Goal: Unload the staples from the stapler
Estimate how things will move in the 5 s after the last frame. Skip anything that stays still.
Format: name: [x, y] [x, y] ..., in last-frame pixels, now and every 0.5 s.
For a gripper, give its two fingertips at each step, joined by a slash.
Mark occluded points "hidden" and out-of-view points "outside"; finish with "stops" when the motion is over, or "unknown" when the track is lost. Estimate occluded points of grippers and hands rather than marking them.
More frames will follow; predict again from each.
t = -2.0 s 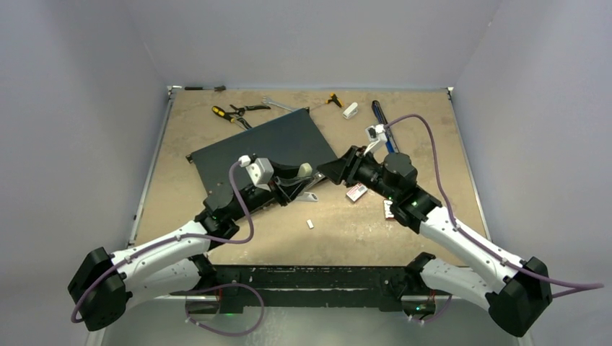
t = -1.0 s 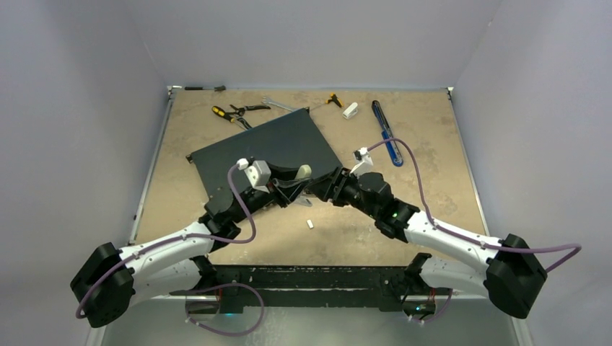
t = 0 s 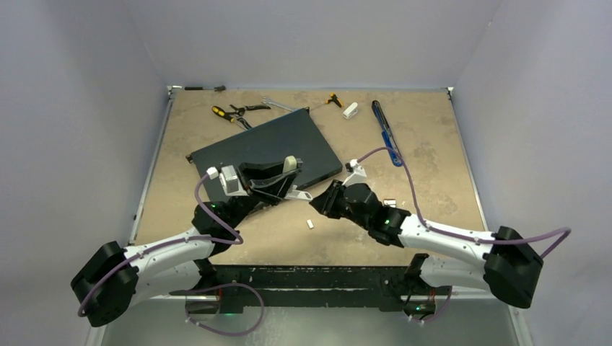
olive and white stapler: [291, 181] [291, 181] [292, 180] [293, 179] [299, 184] [303, 184] [310, 187] [316, 193] [318, 203] [319, 213] [315, 207]
robot's left gripper: [295, 161]/[299, 168] [298, 167]/[302, 175] [288, 154]/[292, 161] [292, 159]/[296, 165] [303, 173]/[306, 180] [309, 175]/[313, 182] [318, 181]/[322, 188] [324, 186]/[328, 192] [329, 205]/[332, 213] [325, 204]/[329, 212] [318, 195]/[322, 203]
robot's right gripper: [310, 201]/[314, 202] [322, 180]/[335, 183] [313, 201]/[315, 201] [297, 190]/[300, 191] [305, 170]/[307, 171] [303, 178]/[306, 179] [311, 181]/[315, 181] [317, 181]/[322, 181] [338, 164]/[353, 167] [333, 174]/[346, 178] [327, 189]/[336, 191]

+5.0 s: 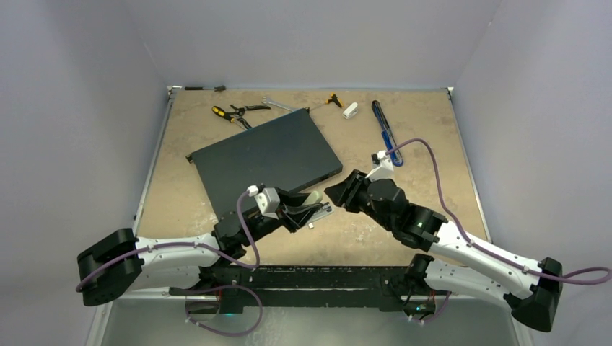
olive and white stapler: [315, 206] [311, 204] [309, 201] [307, 199] [307, 200] [309, 202] [313, 199] [315, 192] [312, 198] [301, 188] [296, 191]
robot's left gripper: [318, 195]/[322, 202] [316, 191]/[320, 198] [315, 185]/[320, 191] [314, 180]/[320, 186] [315, 179]/[321, 185] [318, 185]/[323, 192] [324, 184]/[330, 190] [330, 174]/[337, 178] [323, 187]/[329, 191] [321, 165]/[327, 170] [307, 171]/[310, 180]
robot's right gripper: [326, 190]/[334, 192] [320, 195]/[323, 196] [318, 203]/[320, 203] [311, 206]/[313, 206] [309, 209]/[311, 210] [320, 196]/[323, 197] [341, 195]/[346, 197] [358, 195]/[364, 197] [363, 196]/[369, 199] [360, 196]/[372, 196] [301, 220]/[311, 194]

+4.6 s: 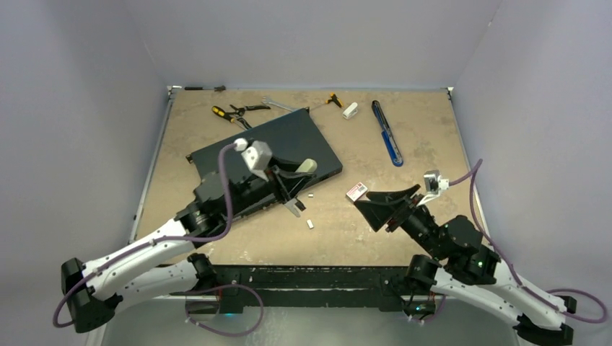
olive and white stapler: [298, 184] [295, 193] [292, 201] [291, 203] [293, 202] [303, 179] [343, 143] [364, 138] [371, 140] stops
robot's left gripper: [311, 166]/[316, 172] [306, 174]/[309, 183] [303, 186]/[304, 197] [303, 190]/[303, 201] [303, 190]/[304, 202] [280, 156]/[292, 187] [269, 150]/[297, 156] [271, 167]/[298, 171] [272, 173]/[299, 177] [295, 154]/[324, 160] [323, 127]/[344, 136]
robot's right gripper: [353, 201]/[364, 193] [296, 225]/[301, 196] [288, 224]/[288, 203] [285, 221]/[285, 207] [284, 215]/[284, 213] [296, 195]/[297, 191] [350, 137]/[354, 136] [372, 143]/[375, 142] [367, 146]/[378, 143] [368, 128]/[386, 128] [376, 131]/[394, 132]

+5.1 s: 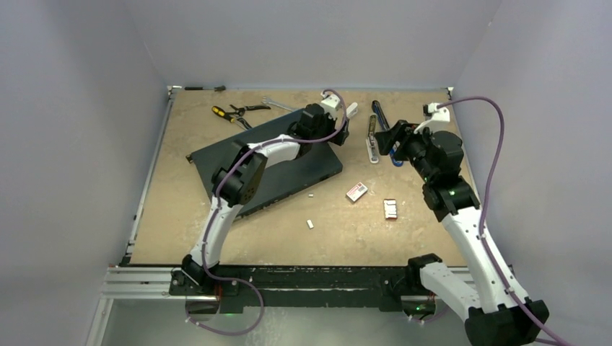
small white stapler: [351, 110] [351, 110] [351, 110] [351, 110] [351, 110] [350, 109] [348, 106] [334, 117] [316, 146] [308, 171] [311, 177]
robot's left gripper: [329, 124]/[348, 134] [334, 112]/[353, 123] [338, 112]/[353, 121] [344, 104]/[356, 111] [346, 110]/[353, 114] [348, 111]/[352, 114] [346, 119]/[350, 121] [333, 101]/[338, 104] [310, 147]/[315, 153] [301, 170]/[305, 176] [305, 173]/[308, 179]
robot's right gripper: [377, 133]/[396, 134] [374, 143]/[393, 144] [375, 147]/[393, 148] [376, 150]/[391, 151] [375, 151]/[389, 152] [375, 151]/[389, 152] [376, 151]/[391, 152] [376, 145]/[391, 147] [350, 146]/[359, 150] [332, 158]/[336, 159] [327, 165]/[330, 166]

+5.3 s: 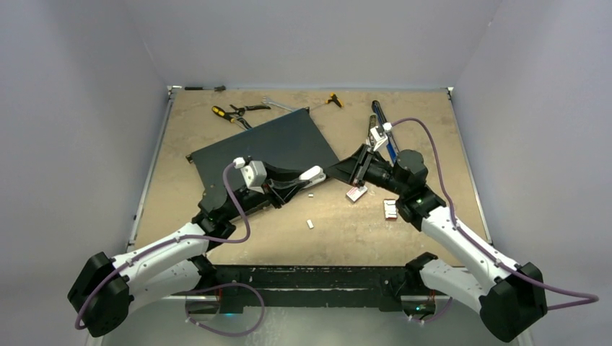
robot's left gripper: [305, 172]/[309, 179] [306, 172]/[310, 179] [305, 170]/[309, 177] [305, 170]/[309, 177] [307, 169]/[315, 186] [310, 166]/[318, 183] [317, 175]/[320, 182] [316, 176]/[319, 183] [318, 180]/[321, 186] [315, 164]/[318, 170] [314, 159]/[317, 165]
robot's right gripper: [323, 169]/[325, 171] [322, 171]/[323, 171] [322, 171]/[323, 171] [322, 171]/[322, 171] [322, 174]/[322, 174] [322, 178]/[322, 178] [323, 177]/[323, 177] [324, 179]/[324, 179] [325, 188]/[325, 188] [326, 194]/[326, 194] [330, 194]/[330, 194]

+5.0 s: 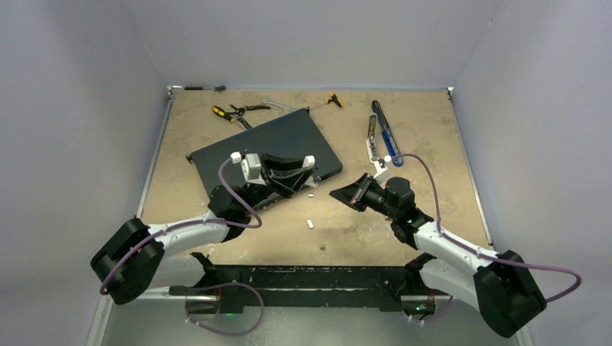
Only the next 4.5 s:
small white stapler: [309, 171] [304, 182] [309, 186] [311, 193] [311, 194] [312, 192] [313, 190] [325, 176] [341, 158] [357, 141]
gray staple strip: [322, 248] [325, 259] stops
robot's left gripper: [314, 159]/[317, 165] [308, 172]/[311, 177] [314, 178]/[316, 184] [318, 184]/[318, 192] [319, 189]/[318, 197] [318, 188]/[318, 196] [318, 180]/[317, 200] [287, 147]/[304, 173] [268, 159]/[295, 161] [270, 169]/[297, 170]
robot's right gripper: [331, 192]/[331, 192] [339, 189]/[340, 190] [331, 182]/[337, 179] [330, 210]/[330, 182] [317, 218]/[314, 194] [308, 201]/[308, 197] [308, 200]/[308, 195] [314, 150]/[316, 147] [340, 138]/[343, 137] [355, 141]/[358, 141]

